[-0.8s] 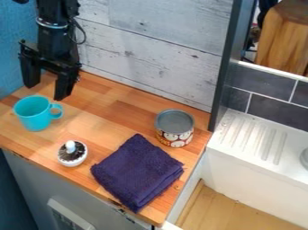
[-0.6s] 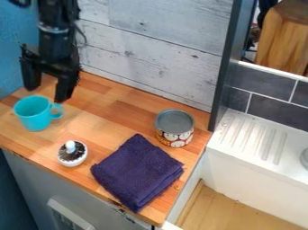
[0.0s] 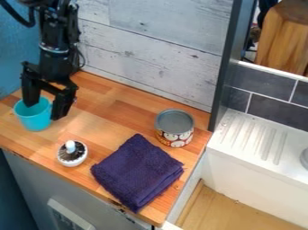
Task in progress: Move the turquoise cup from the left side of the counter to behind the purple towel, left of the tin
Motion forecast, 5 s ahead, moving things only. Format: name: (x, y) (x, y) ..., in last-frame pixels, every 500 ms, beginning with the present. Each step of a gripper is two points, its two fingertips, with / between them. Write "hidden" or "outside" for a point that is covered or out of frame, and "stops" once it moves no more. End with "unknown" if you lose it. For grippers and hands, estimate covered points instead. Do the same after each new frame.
turquoise cup: (36, 113) (36, 113) (36, 113) (36, 113) (57, 92) (85, 107) (102, 121) (100, 126) (94, 129) stops
black robot gripper: (31, 105)/(57, 119) (29, 109)/(54, 123) (38, 113)/(58, 124) (39, 114)/(47, 120) (60, 95)/(65, 101) (86, 111)/(92, 118) (102, 125)/(108, 133) (100, 130)/(105, 137) (93, 123)/(104, 133) (113, 112)/(128, 125) (132, 101)/(152, 117)

